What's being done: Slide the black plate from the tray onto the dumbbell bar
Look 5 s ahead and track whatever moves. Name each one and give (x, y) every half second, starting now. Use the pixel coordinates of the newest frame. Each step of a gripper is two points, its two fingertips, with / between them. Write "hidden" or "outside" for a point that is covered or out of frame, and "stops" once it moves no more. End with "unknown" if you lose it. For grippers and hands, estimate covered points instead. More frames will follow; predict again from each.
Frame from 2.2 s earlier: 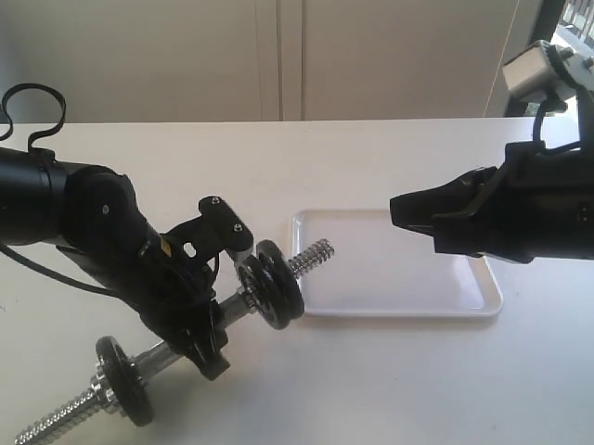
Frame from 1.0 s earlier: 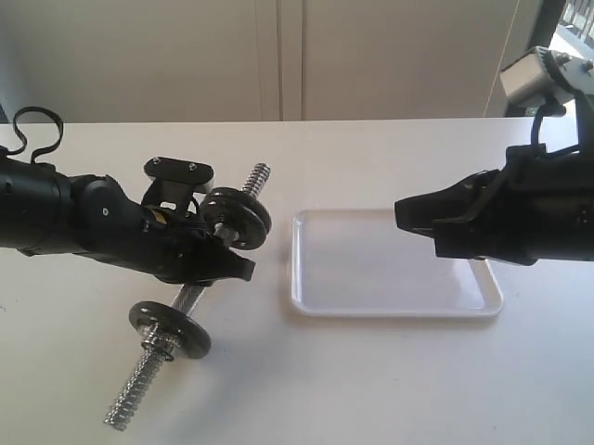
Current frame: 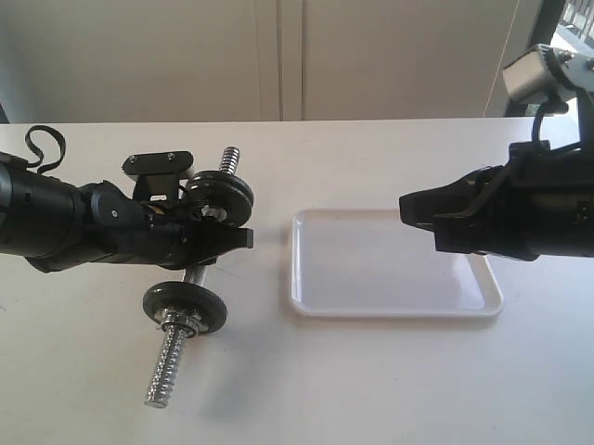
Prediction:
chrome dumbbell bar with plates: (197, 267) (200, 279) stops
black weight plate: (222, 195) (226, 212) stops
robot's left gripper: (205, 238)/(231, 234) (206, 252)/(231, 246) (207, 256)/(232, 250) (206, 255)/(232, 250) (190, 188)/(227, 180) (208, 171)/(233, 171) (150, 185)/(153, 186) outside outside stops
robot's right gripper: (401, 209)/(401, 209) (402, 213)/(402, 213) (403, 211)/(403, 211) (403, 211)/(403, 211) (404, 210)/(404, 210) (407, 207)/(407, 207) (407, 207)/(407, 207) (417, 204)/(417, 204) (451, 162)/(451, 162) (464, 142)/(464, 141) outside

